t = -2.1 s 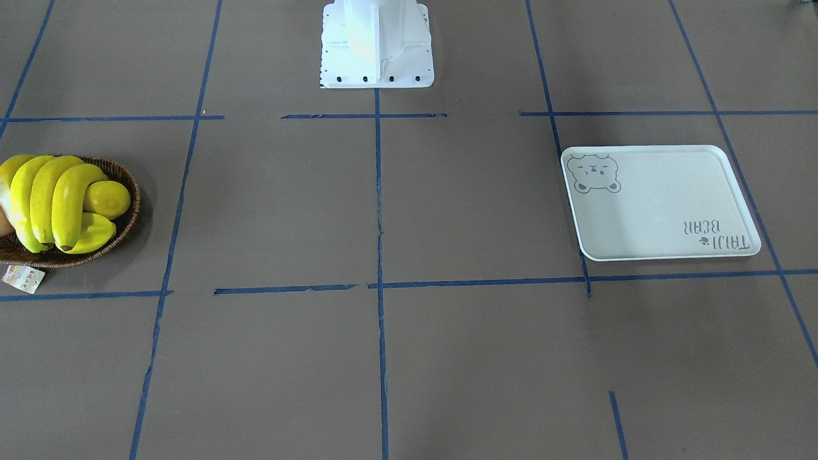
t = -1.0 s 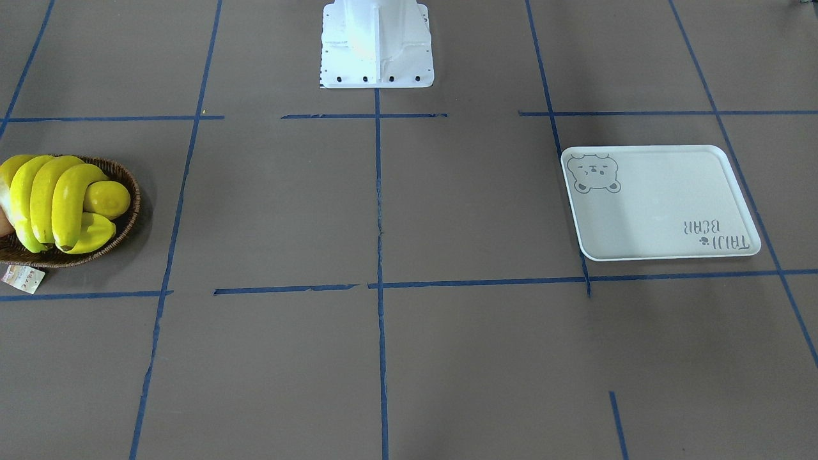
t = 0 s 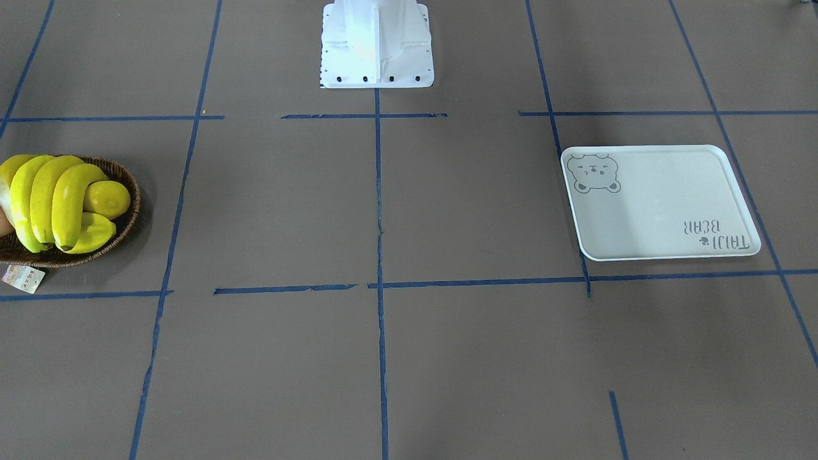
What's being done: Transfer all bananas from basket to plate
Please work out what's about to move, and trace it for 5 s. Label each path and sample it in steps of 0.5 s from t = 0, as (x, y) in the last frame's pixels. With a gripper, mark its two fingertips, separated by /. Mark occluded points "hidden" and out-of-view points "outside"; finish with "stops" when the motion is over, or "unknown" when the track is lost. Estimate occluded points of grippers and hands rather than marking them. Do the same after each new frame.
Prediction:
robot's right gripper: outside outside (11, 188)/outside (74, 189)/(13, 195) (78, 188)/(17, 189) (94, 182)/(35, 183) (97, 182)/(47, 183) (94, 183)/(49, 183) (95, 183)/(58, 183) (92, 183)/(62, 183) (87, 182)/(61, 182)

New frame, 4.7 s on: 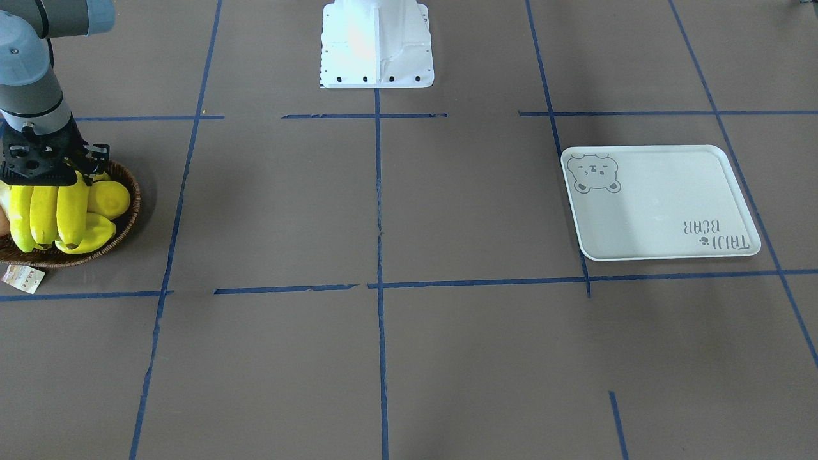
yellow banana: (73, 204) (61, 194) (134, 182) (218, 169) (301, 157) (342, 150) (369, 144) (376, 140) (383, 137) (389, 136) (390, 135)
robot's left gripper: outside outside outside outside outside/(798, 183) (722, 215)/(691, 209) (550, 205)/(519, 199) (456, 175)/(421, 158) (411, 156)/(375, 137) (397, 151)/(362, 133) (388, 146)/(361, 131)
robot's right gripper: (90, 183)/(63, 183) (79, 174)/(52, 174) (87, 132)/(59, 136) (208, 125)/(184, 133) (310, 130)/(287, 138) (362, 123)/(340, 130) (374, 118)/(353, 125) (381, 113)/(359, 121) (388, 107)/(366, 116) stops

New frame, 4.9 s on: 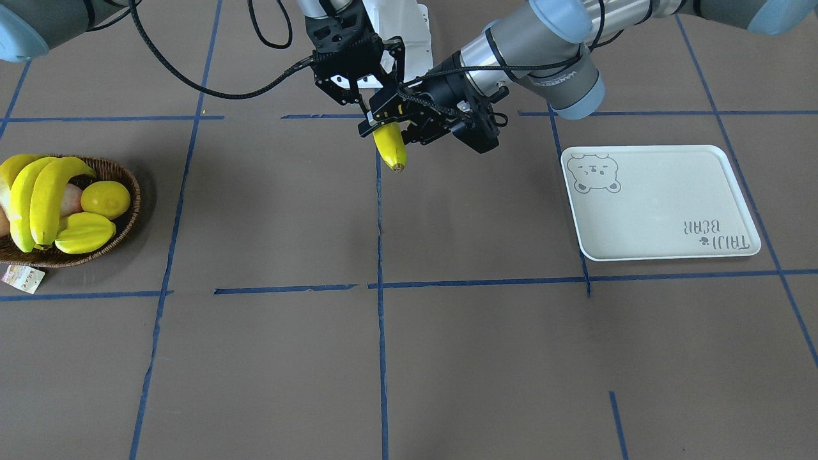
yellow banana: (390, 135) (390, 134) (412, 157) (437, 182) (492, 195) (598, 188) (673, 184) (699, 187) (705, 195) (712, 202) (713, 203)
robot's left gripper: (392, 147)/(360, 130) (381, 142)/(366, 133) (382, 144)/(367, 135) (402, 174)/(387, 169) (490, 220)/(476, 224) (603, 208)/(590, 213) (675, 195)/(660, 200) (705, 200)/(690, 205) (719, 202)/(704, 207) (723, 200)/(703, 207) (735, 193)/(700, 206)
robot's right gripper: (392, 104)/(370, 114) (392, 104)/(371, 114) (401, 91)/(361, 109) (402, 69)/(352, 93) (382, 75)/(332, 97) (362, 93)/(311, 111) (352, 103)/(301, 119) (351, 104)/(300, 120) (352, 105)/(301, 120) (350, 105)/(299, 121) (304, 119)/(251, 131)

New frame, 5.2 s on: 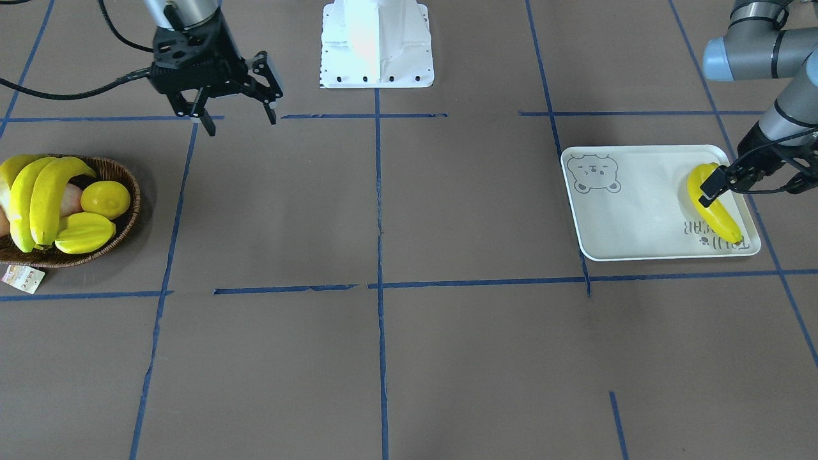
robot's left gripper: (738, 192)/(704, 204) (736, 186)/(702, 195) (715, 184)/(681, 188) (705, 185)/(670, 187) (701, 186)/(666, 187) stops
robot's right gripper: (272, 121)/(217, 133) (187, 123)/(129, 128) (140, 144)/(82, 140) (121, 163)/(64, 155) (102, 176)/(44, 167) (91, 179)/(32, 169) (85, 180)/(26, 170) (82, 183)/(24, 173) (72, 184)/(36, 178) (67, 185)/(34, 179) (48, 182)/(21, 178)

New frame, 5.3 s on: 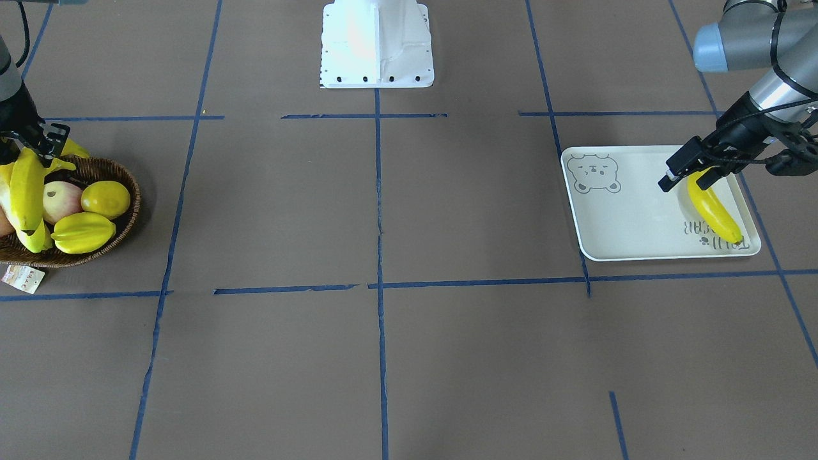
yellow banana: (31, 184) (149, 170) (263, 155) (294, 147) (325, 138) (356, 129) (360, 127) (363, 125) (374, 138) (385, 150) (448, 163)
robot's left gripper: (698, 187)/(663, 188) (689, 192)/(653, 192) (590, 195)/(554, 191) (499, 174)/(462, 165) (419, 153)/(384, 142) (391, 145)/(356, 135) (383, 142)/(348, 131) (371, 141)/(351, 135) (369, 142)/(356, 139) (382, 159)/(370, 157) (448, 181)/(435, 184)
robot's right gripper: (49, 164)/(22, 161) (159, 156)/(134, 158) (267, 130)/(245, 137) (323, 115)/(302, 123) (348, 109)/(327, 117) (355, 106)/(334, 114) (360, 102)/(339, 110) (360, 101)/(339, 110) (357, 99)/(344, 105) (363, 72)/(319, 92) (331, 64)/(279, 86)

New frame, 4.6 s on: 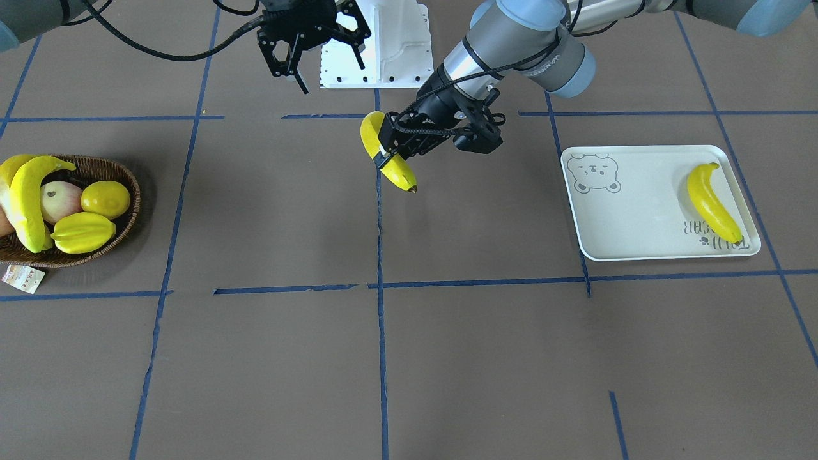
yellow banana: (387, 152) (464, 166) (561, 180) (626, 189) (655, 193) (677, 199) (682, 207) stops
robot's left gripper: (390, 165)/(377, 164) (467, 182)/(454, 184) (562, 195)/(548, 198) (651, 206)/(637, 211) (677, 213)/(663, 220) (686, 216)/(674, 223) (697, 218)/(672, 230) (714, 208)/(678, 224) (702, 199)/(665, 211) (674, 198)/(637, 208) (640, 196)/(604, 206)
robot's right gripper: (358, 67)/(310, 89) (325, 67)/(273, 88) (291, 90)/(237, 106) (274, 102)/(219, 115) (273, 104)/(218, 117) (273, 109)/(218, 121) (273, 109)/(218, 121) (264, 111)/(209, 123) (203, 131)/(145, 139) (92, 147)/(27, 156) (67, 168)/(8, 178)

